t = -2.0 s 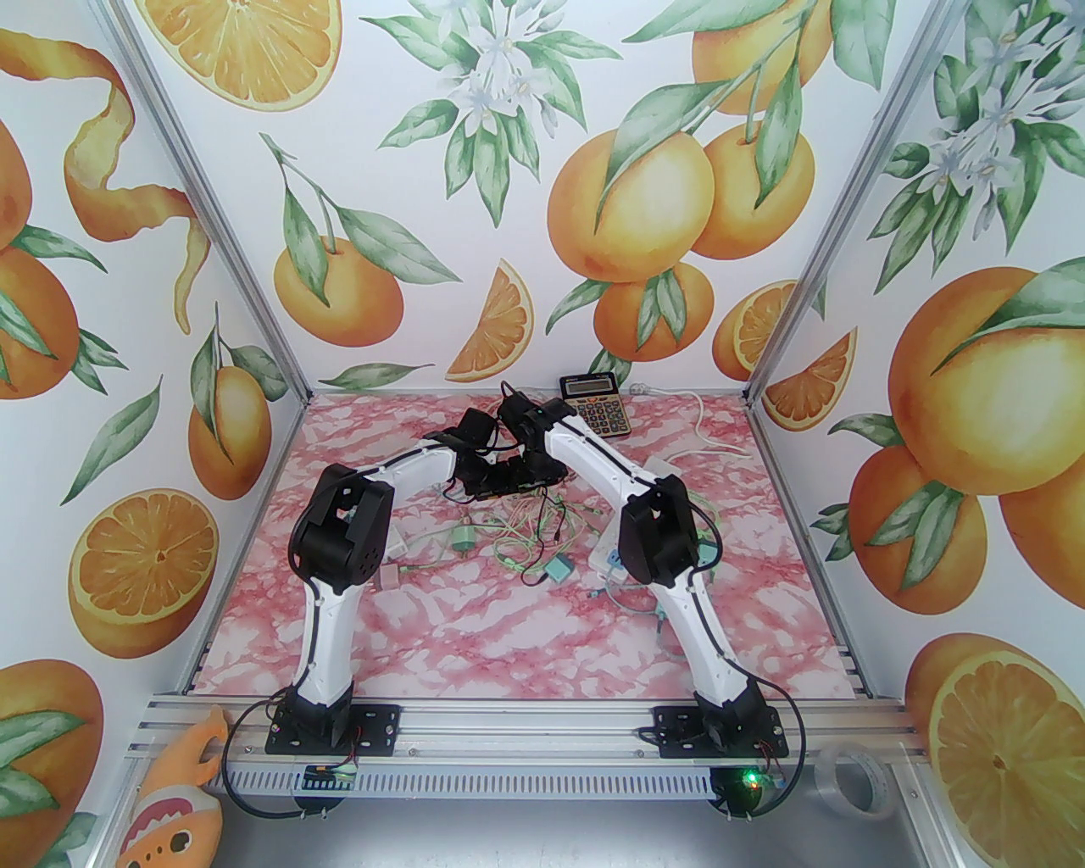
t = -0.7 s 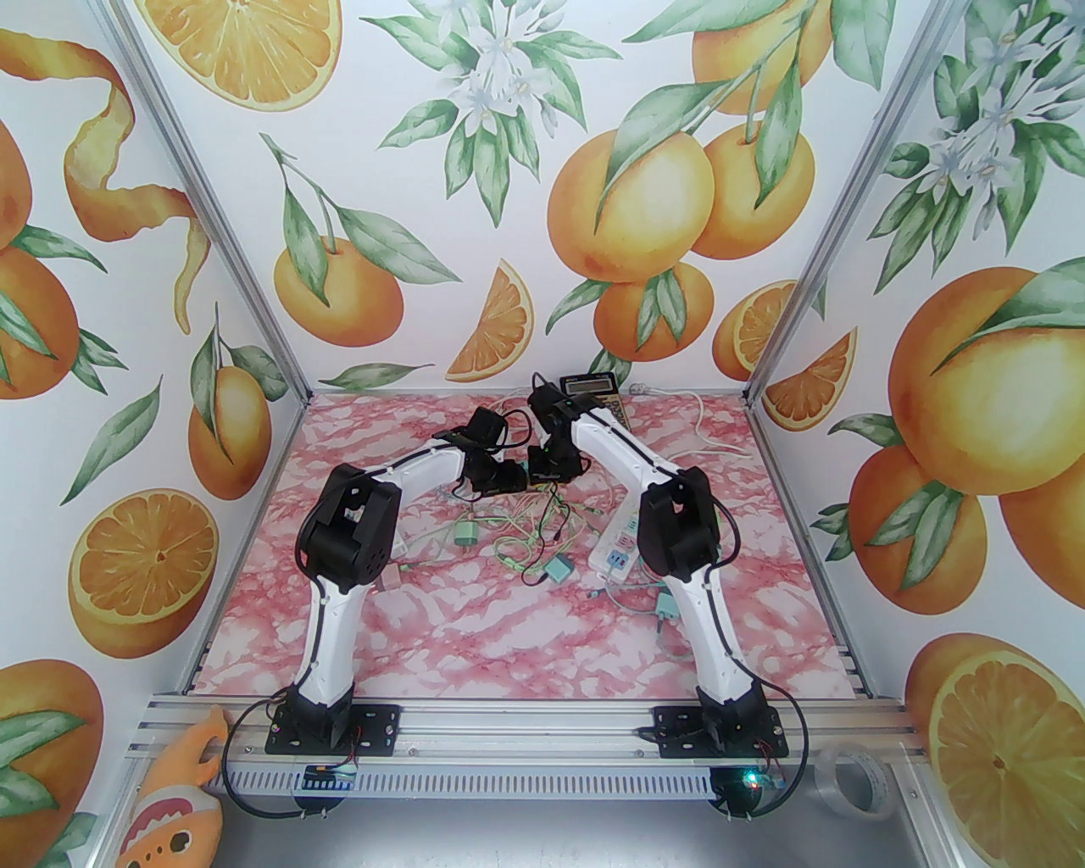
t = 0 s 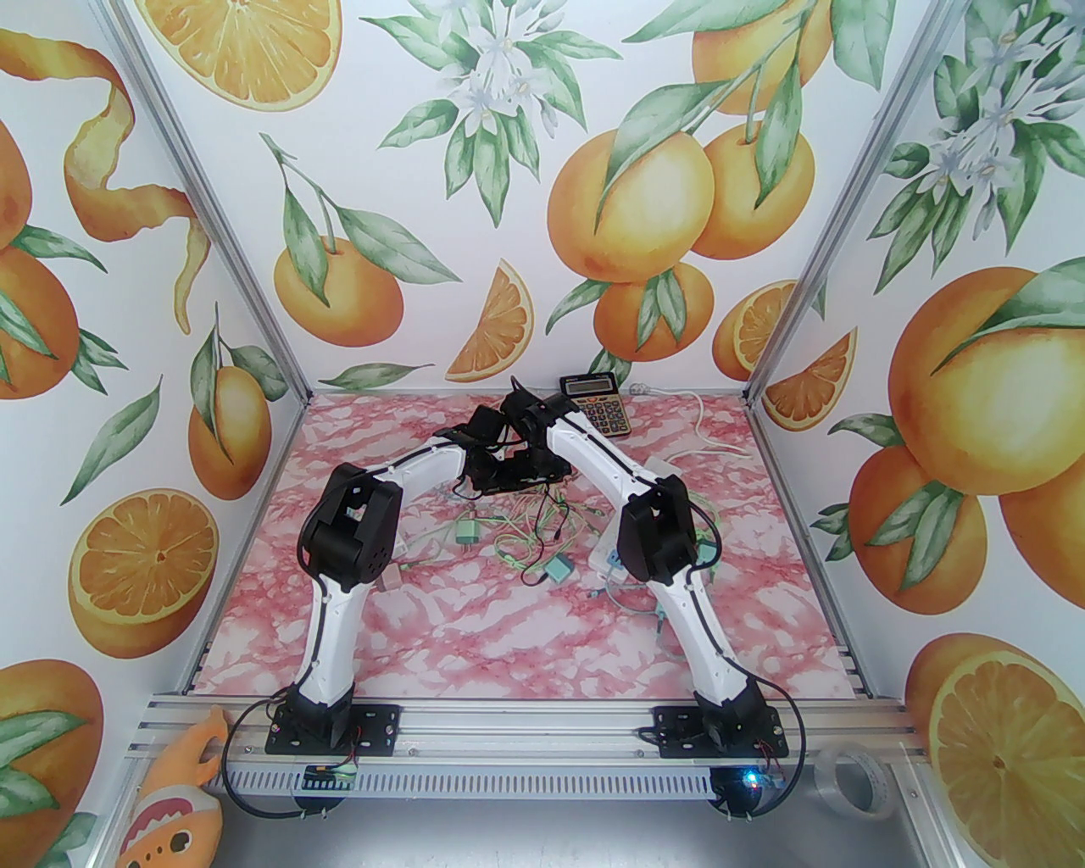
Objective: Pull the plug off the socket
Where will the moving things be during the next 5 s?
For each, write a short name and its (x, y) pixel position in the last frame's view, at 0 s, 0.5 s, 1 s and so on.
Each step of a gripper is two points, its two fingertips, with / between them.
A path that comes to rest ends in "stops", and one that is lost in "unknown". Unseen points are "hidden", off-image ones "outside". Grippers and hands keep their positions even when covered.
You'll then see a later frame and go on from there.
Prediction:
light green plug: hidden hidden hidden hidden (530, 470) (528, 470) (527, 470) hidden hidden (517, 554) (517, 554)
light green plug: (466, 532) (468, 531) (468, 531) (467, 531) (463, 532) (453, 522) (445, 526) (437, 551) stops
left gripper: (524, 488)/(524, 476) (527, 487)/(527, 475) (527, 487)/(527, 475) (524, 487)/(524, 475) (514, 485)/(514, 473) (510, 480)/(510, 466) (504, 494)/(504, 479) (498, 539)/(498, 524) (504, 542)/(504, 527) (505, 504)/(505, 488) (512, 483)/(512, 470)
right gripper: (526, 480)/(526, 466) (537, 478)/(537, 465) (526, 475)/(526, 461) (527, 472)/(527, 459) (527, 470)/(527, 456) (525, 470)/(525, 456) (525, 499)/(526, 484) (529, 571)/(531, 554) (514, 568)/(515, 551) (524, 521)/(524, 500) (556, 475)/(559, 456)

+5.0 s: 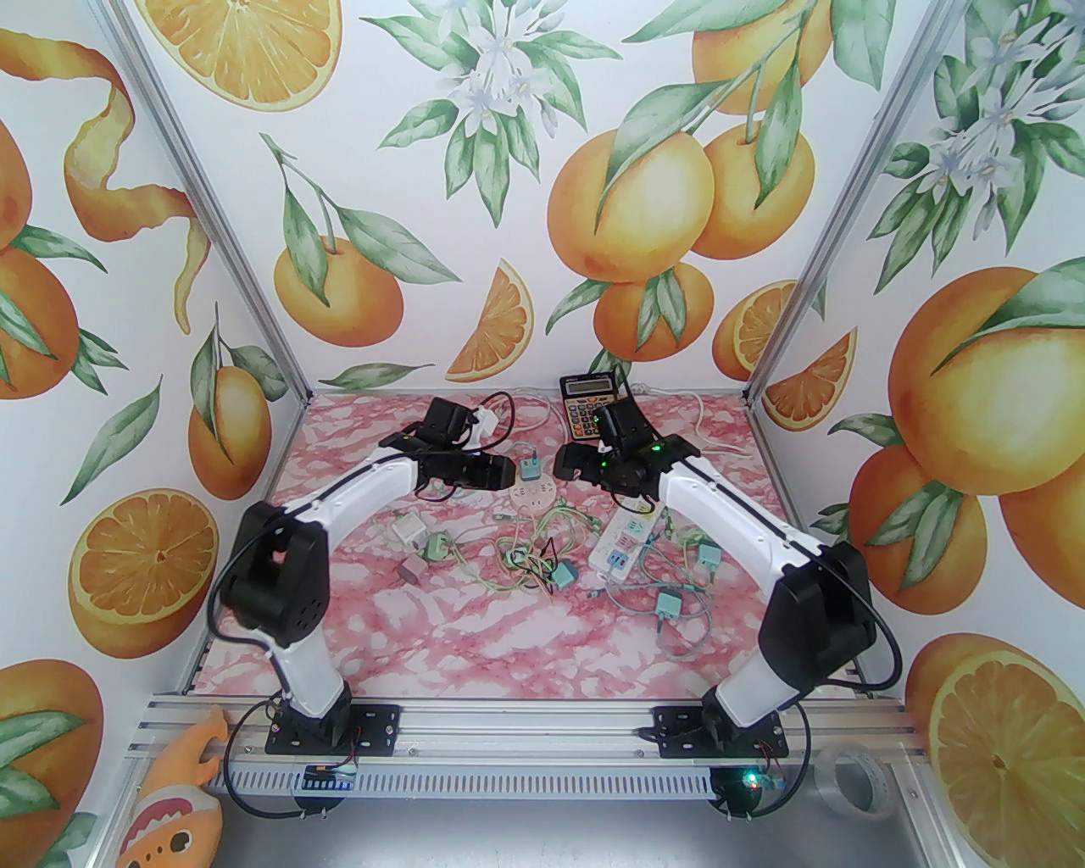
round pink socket: (532, 495) (532, 495) (537, 487) (542, 478) (544, 475) (543, 475) (542, 475) (542, 475) (540, 481) (536, 492) (538, 493)
left gripper: (512, 483)/(512, 470) (531, 492)/(537, 476) (525, 491)/(532, 476) (519, 490)/(526, 475) (516, 478)/(520, 463) (514, 458)/(515, 445) (503, 459)/(500, 444) (506, 475)/(500, 460) (511, 481)/(504, 467) (513, 486)/(507, 473) (517, 489)/(511, 476)
right gripper: (556, 475)/(559, 456) (556, 465)/(561, 446) (553, 467)/(558, 448) (550, 469)/(555, 450) (541, 468)/(544, 449) (527, 465)/(527, 446) (519, 459)/(519, 441) (522, 461)/(522, 443) (522, 465)/(522, 448) (521, 473)/(521, 457) (523, 474)/(523, 459)

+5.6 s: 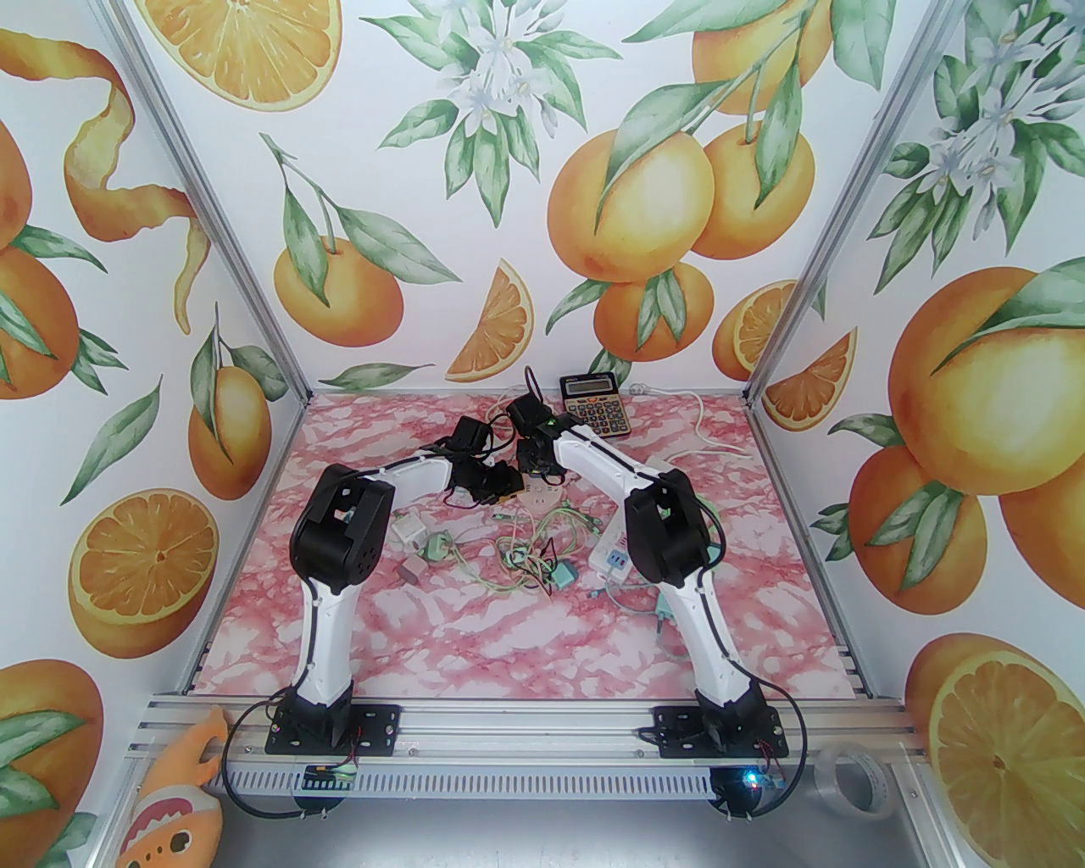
right gripper: (526, 475)/(526, 461) (531, 473)/(531, 459) (526, 471)/(526, 458) (534, 470)/(534, 456) (531, 465)/(531, 452) (529, 461)/(529, 448) (524, 462)/(524, 449) (517, 465)/(517, 451) (520, 463)/(520, 449) (522, 461)/(522, 448) (525, 450)/(527, 437)

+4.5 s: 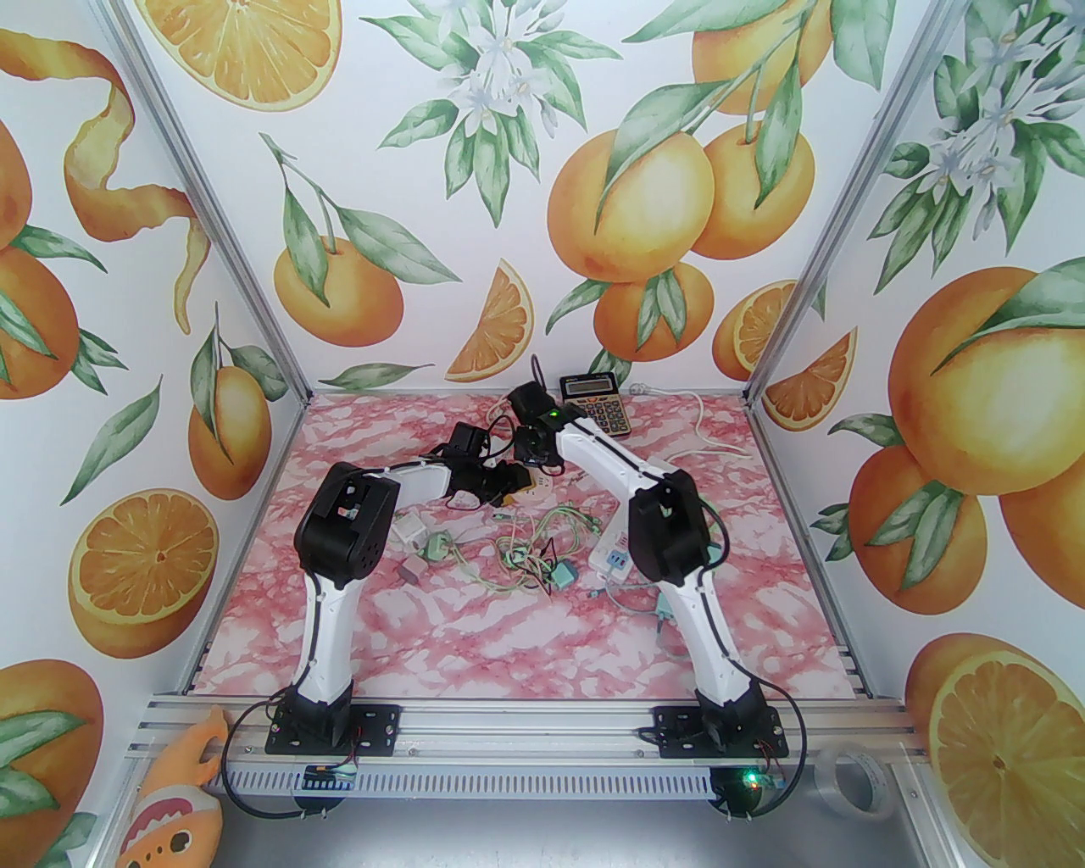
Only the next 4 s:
left gripper: (531, 485)/(524, 473) (534, 484)/(527, 472) (539, 485)/(531, 471) (516, 478)/(507, 461) (470, 469)/(462, 450) (407, 465)/(402, 446) (375, 493)/(341, 491) (390, 493)/(352, 491) (397, 495)/(358, 492)
right gripper: (522, 461)/(522, 448) (525, 450)/(527, 437) (526, 443)/(531, 429) (520, 444)/(527, 429) (536, 442)/(543, 426) (564, 436)/(570, 417) (648, 491)/(681, 488) (668, 498)/(708, 496) (671, 500)/(712, 498)

